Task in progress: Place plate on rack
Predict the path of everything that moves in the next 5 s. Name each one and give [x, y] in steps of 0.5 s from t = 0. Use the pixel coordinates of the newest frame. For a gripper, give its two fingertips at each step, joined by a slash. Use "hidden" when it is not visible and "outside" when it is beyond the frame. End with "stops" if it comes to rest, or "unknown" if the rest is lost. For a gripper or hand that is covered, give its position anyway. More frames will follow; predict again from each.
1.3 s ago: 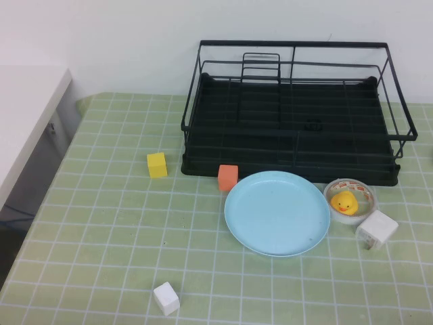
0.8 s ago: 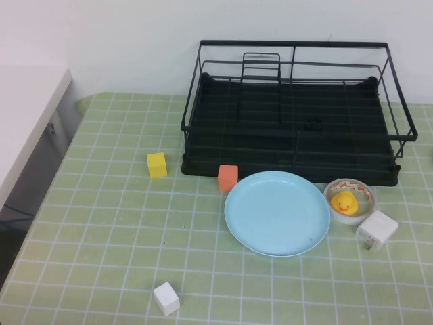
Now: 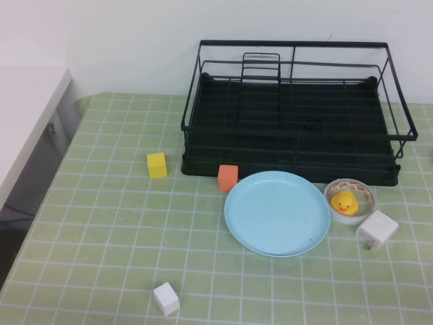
light blue plate: [277, 213] [277, 213] [277, 213] [277, 213] [277, 213] [276, 213] [258, 218] [212, 231] [166, 244] [134, 250] [125, 245]
robot's left gripper: outside outside outside [20, 241]/[20, 241] [63, 265]/[63, 265] [19, 243]/[19, 243] [10, 237]/[10, 237] [39, 255]/[39, 255] [69, 266]/[88, 257] [68, 259]/[73, 258] [65, 253]/[71, 255]
robot's right gripper: outside outside outside outside [336, 250]/[336, 250] [317, 233]/[334, 237] [304, 234]/[315, 240] [287, 240]/[287, 240] [221, 225]/[221, 225] [208, 230]/[209, 230] [201, 229]/[205, 220]

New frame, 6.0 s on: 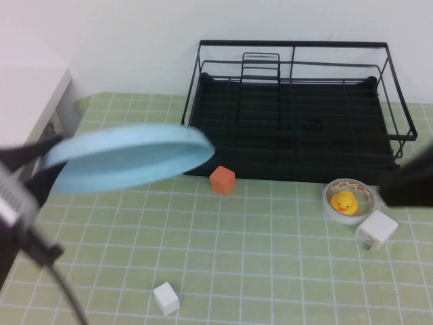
light blue plate: [128, 158] [199, 83] [218, 38] [239, 39] [248, 45] [246, 50] [243, 55] [240, 60] [246, 66] [253, 72] [261, 79]
robot's left gripper: [65, 144]/[71, 150] [169, 48]/[172, 54] outside [228, 6]/[231, 11] [225, 13]/[228, 17] [221, 31]/[223, 35] [222, 19]/[224, 23] [219, 33]/[221, 36] [218, 32]/[225, 42] outside outside
robot's right gripper: [381, 189]/[381, 188] outside outside outside outside outside outside outside outside outside outside

